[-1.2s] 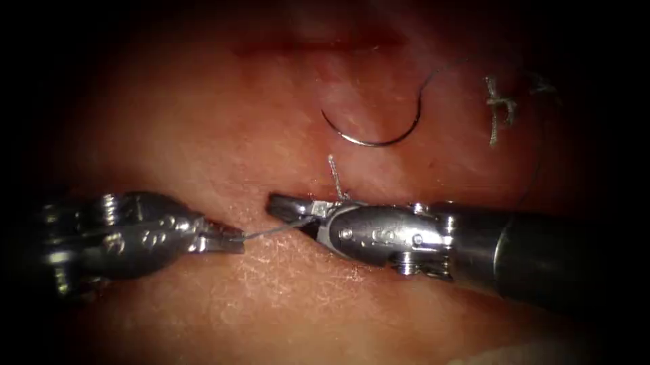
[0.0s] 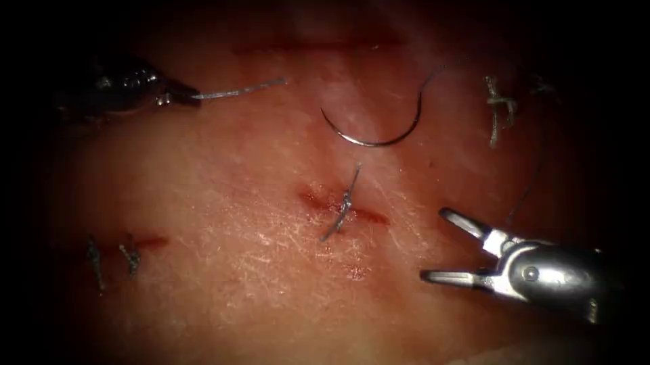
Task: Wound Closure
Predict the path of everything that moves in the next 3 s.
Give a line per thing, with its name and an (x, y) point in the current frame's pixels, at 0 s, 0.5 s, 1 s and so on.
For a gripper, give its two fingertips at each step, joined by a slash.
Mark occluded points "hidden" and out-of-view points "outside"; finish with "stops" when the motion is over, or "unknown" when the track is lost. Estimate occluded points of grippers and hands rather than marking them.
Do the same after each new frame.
gray suture thread piece: (219, 95) (221, 149) (225, 121) (201, 102) stops
left gripper: (200, 93)/(200, 102) (187, 73)/(198, 154) (187, 71)/(199, 149) (151, 47)/(161, 115) (181, 61)/(183, 142) (291, 156)/(283, 247) (295, 147)/(287, 235)
right gripper: (442, 212)/(421, 275) (459, 206)/(439, 267) (447, 214)/(427, 274) (444, 217)/(422, 277) (445, 216)/(425, 276) (446, 175)/(422, 240) (450, 160)/(425, 225)

